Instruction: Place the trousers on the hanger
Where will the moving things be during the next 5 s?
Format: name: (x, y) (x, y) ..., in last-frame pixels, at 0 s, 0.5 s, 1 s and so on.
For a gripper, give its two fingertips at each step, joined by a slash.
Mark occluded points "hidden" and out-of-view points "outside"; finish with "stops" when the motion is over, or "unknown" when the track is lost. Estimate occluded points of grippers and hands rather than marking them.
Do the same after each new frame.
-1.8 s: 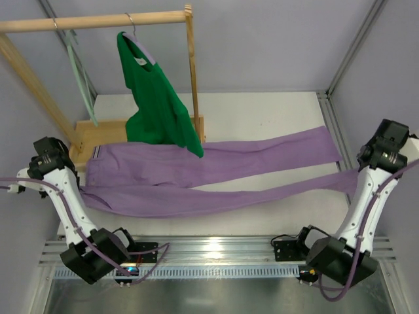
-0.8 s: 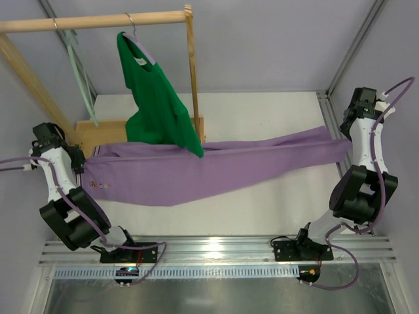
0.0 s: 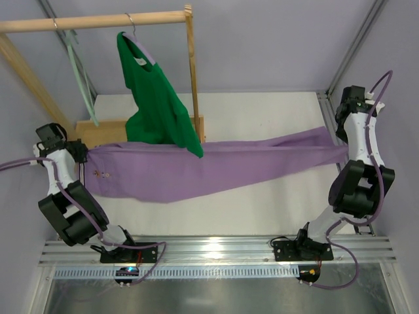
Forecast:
purple trousers: (200, 167) (206, 170) stops
robot's right gripper: (352, 145)/(352, 145) (365, 142)/(365, 142) (325, 150)/(330, 153) (320, 160)/(325, 165) (321, 163)/(323, 166) (325, 169)/(325, 169) (324, 177)/(325, 178) (321, 175)/(323, 177) (325, 174)/(325, 174) (333, 170)/(333, 170) (342, 157)/(342, 157)

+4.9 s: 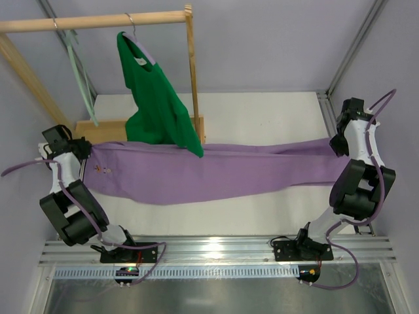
purple trousers: (206, 171) (202, 169) (209, 175) (211, 176) stops
robot's right gripper: (340, 156)/(340, 156) (360, 163)/(360, 163) (366, 156)/(366, 156) (321, 164)/(324, 166) (331, 183)/(334, 188) (329, 179)/(334, 185) (331, 176)/(335, 182) (333, 178)/(336, 183) (332, 179)/(336, 185) (334, 184)/(334, 184) (333, 186)/(336, 191)

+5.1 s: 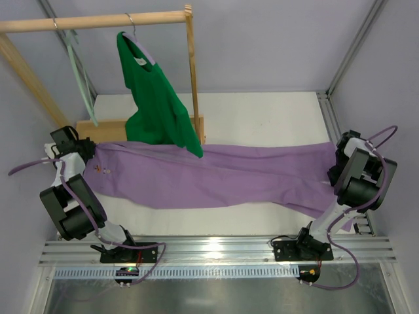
purple trousers: (211, 177) (210, 176) (208, 174) (206, 172) (202, 170) (201, 168) stops
robot's left gripper: (94, 145)/(94, 145) (94, 145)/(94, 145) (94, 145)/(94, 145) (94, 144)/(94, 143) (93, 146)/(93, 146) (92, 145)/(92, 145) (91, 142)/(91, 142) (92, 143)/(88, 127) (98, 155)/(97, 135) (100, 175)/(102, 157) (88, 192)/(89, 174)
robot's right gripper: (334, 187)/(338, 193) (337, 190)/(337, 191) (350, 179)/(350, 179) (353, 156)/(353, 156) (341, 154)/(341, 154) (334, 144)/(334, 144) (325, 142)/(325, 143) (311, 136)/(321, 143) (310, 167)/(318, 176) (312, 171)/(320, 180) (310, 164)/(316, 173)

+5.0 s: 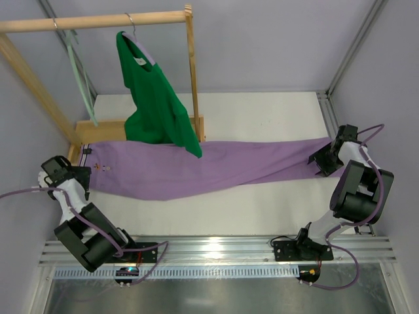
purple trousers: (201, 166) (201, 166) (201, 166) (201, 166) (201, 166) (201, 167) (200, 167) (200, 171) (200, 171) (199, 172) (197, 175)
robot's left gripper: (88, 192)/(89, 174) (92, 195)/(92, 179) (93, 186)/(93, 179) (94, 183)/(94, 183) (94, 184)/(94, 183) (94, 185)/(94, 185) (86, 185)/(86, 185) (83, 190)/(83, 190) (82, 190)/(82, 190) (82, 190)/(82, 190) (80, 200)/(80, 199)
robot's right gripper: (310, 164)/(316, 173) (310, 162)/(317, 172) (311, 163)/(318, 172) (314, 166)/(321, 174) (326, 168)/(331, 177) (321, 162)/(326, 171) (324, 164)/(329, 173) (329, 170)/(335, 178) (312, 135)/(319, 143) (283, 135)/(290, 141) (283, 145)/(292, 150)

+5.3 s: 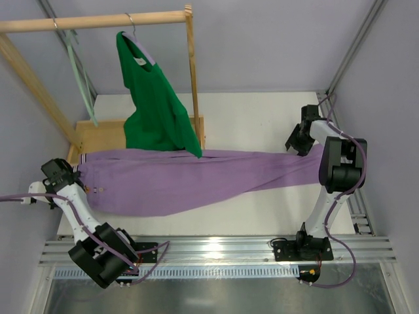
purple trousers: (196, 179) (195, 186) (195, 194) stops
robot's left gripper: (78, 204)/(78, 204) (77, 213)/(77, 213) (74, 215)/(74, 211) (84, 198)/(87, 184) (97, 202)/(100, 189) (95, 194)/(98, 182) (96, 195)/(98, 183) (96, 195)/(98, 183) (95, 195)/(98, 183) (94, 196)/(96, 184) (90, 194)/(93, 181)
robot's right gripper: (289, 151)/(297, 156) (294, 156)/(303, 160) (300, 162)/(310, 166) (277, 144)/(286, 148) (246, 163)/(256, 165) (211, 171)/(218, 168) (203, 177)/(206, 174) (203, 180)/(206, 177) (204, 176)/(204, 176) (205, 168)/(205, 168) (213, 165)/(220, 163)

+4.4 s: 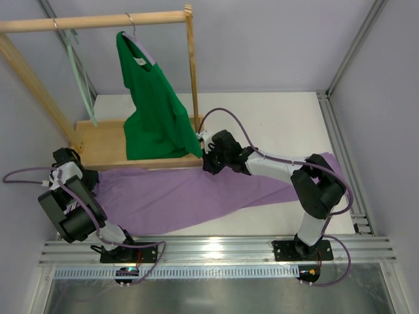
robot's left gripper: (94, 195)/(97, 183) (91, 195)/(94, 183) (84, 186)/(87, 173) (95, 194)/(99, 181) (96, 188)/(96, 187) (88, 174)/(88, 173) (95, 175)/(95, 175) stops
robot's right gripper: (205, 168)/(205, 168) (212, 166)/(217, 163) (256, 161)/(263, 164) (289, 188)/(295, 193) (287, 188)/(293, 193) (287, 186)/(293, 190) (288, 188)/(294, 192) (287, 193)/(293, 198) (293, 196)/(293, 196) (302, 201)/(302, 201) (283, 179)/(289, 184)

